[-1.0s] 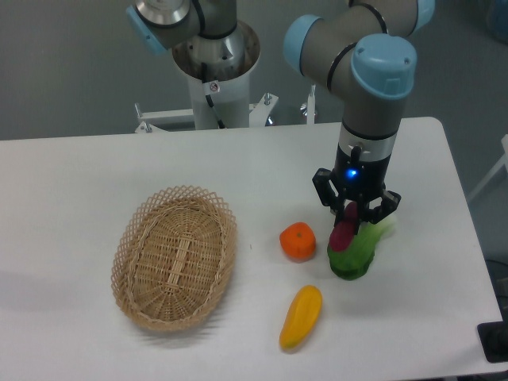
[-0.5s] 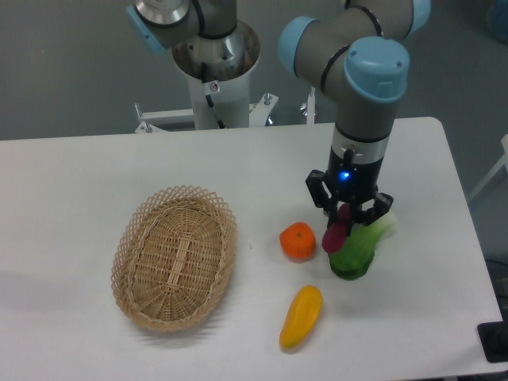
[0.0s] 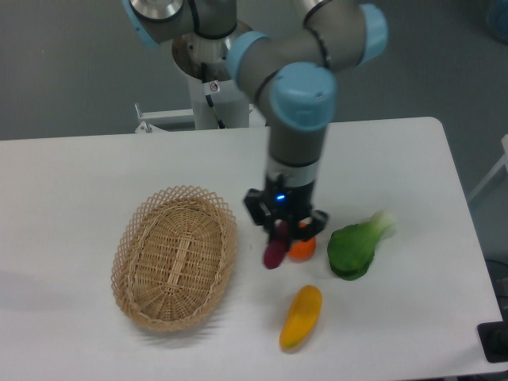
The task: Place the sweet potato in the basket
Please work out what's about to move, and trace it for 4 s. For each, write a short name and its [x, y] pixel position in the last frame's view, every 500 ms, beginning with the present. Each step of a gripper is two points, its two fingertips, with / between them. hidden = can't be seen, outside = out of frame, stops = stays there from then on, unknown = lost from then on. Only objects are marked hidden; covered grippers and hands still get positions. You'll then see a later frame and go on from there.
purple sweet potato: [278, 242] [203, 255] [183, 254] [181, 255] stops
gripper: [289, 246]/[274, 240] [210, 258]/[197, 254] [188, 259]/[176, 254] [186, 260]/[173, 255] [196, 265]/[159, 248] [245, 277]/[199, 266] [317, 240]/[270, 226] [369, 197]/[323, 174] [385, 188]/[341, 163]

